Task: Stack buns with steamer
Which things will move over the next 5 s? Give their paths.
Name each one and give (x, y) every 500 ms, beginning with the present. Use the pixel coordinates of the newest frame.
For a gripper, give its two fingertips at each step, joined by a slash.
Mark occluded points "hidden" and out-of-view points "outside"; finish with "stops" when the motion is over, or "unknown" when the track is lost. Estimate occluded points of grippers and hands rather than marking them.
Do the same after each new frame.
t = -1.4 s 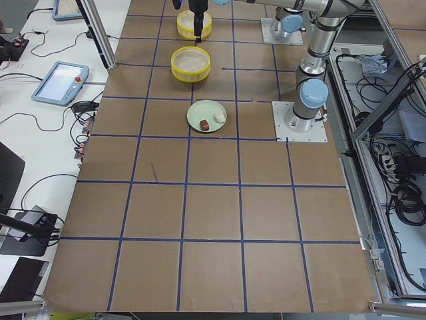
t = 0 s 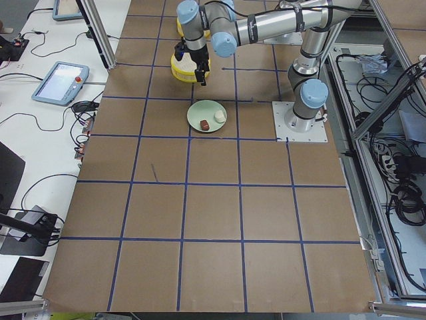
white bun: (220, 117) (220, 117) (219, 116) (217, 113) (215, 110) (204, 94) (192, 76) (184, 64) hidden hidden hidden
yellow steamer tray: (194, 25) (194, 25) (194, 25) (194, 25) (194, 25) (192, 21) (190, 17) (188, 16) (186, 25) (185, 34) (187, 45)
right gripper: (204, 85)/(202, 81) (208, 103)/(209, 98) (210, 115)/(214, 109) (211, 113)/(214, 108) (211, 111)/(214, 107) (201, 96)/(205, 92) (189, 78)/(193, 74) (181, 67)/(186, 63) (187, 82)/(189, 78) (192, 97)/(192, 92) (195, 109)/(200, 101)
left gripper: outside outside outside outside (196, 13)/(196, 9) (194, 10)/(194, 7) (192, 7)/(192, 4) (190, 6)/(190, 3) (191, 15)/(191, 12) (192, 24)/(192, 21) (195, 34)/(195, 31)

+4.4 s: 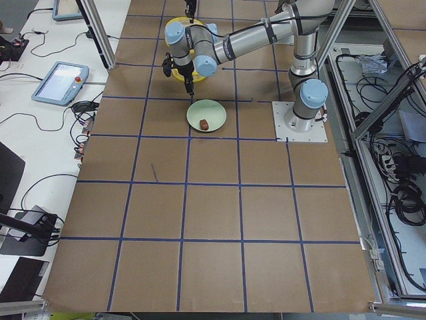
brown bun: (204, 125) (204, 125) (204, 124) (205, 121) (206, 117) hidden hidden hidden (183, 49) stops
yellow steamer tray: (184, 33) (186, 44) (188, 53) stops
right gripper: (192, 95)/(191, 91) (195, 108)/(199, 100) (198, 120)/(206, 109) (200, 118)/(206, 110) (203, 117)/(206, 112) (191, 86)/(194, 82) (184, 69)/(189, 64) (181, 61)/(187, 54) (180, 55)/(186, 46) (186, 55)/(189, 48) (193, 55)/(192, 50)
left gripper: (192, 23)/(192, 20) (194, 33)/(194, 30) (197, 41)/(197, 38) (195, 30)/(195, 26) (194, 18)/(194, 14) outside outside outside outside outside outside

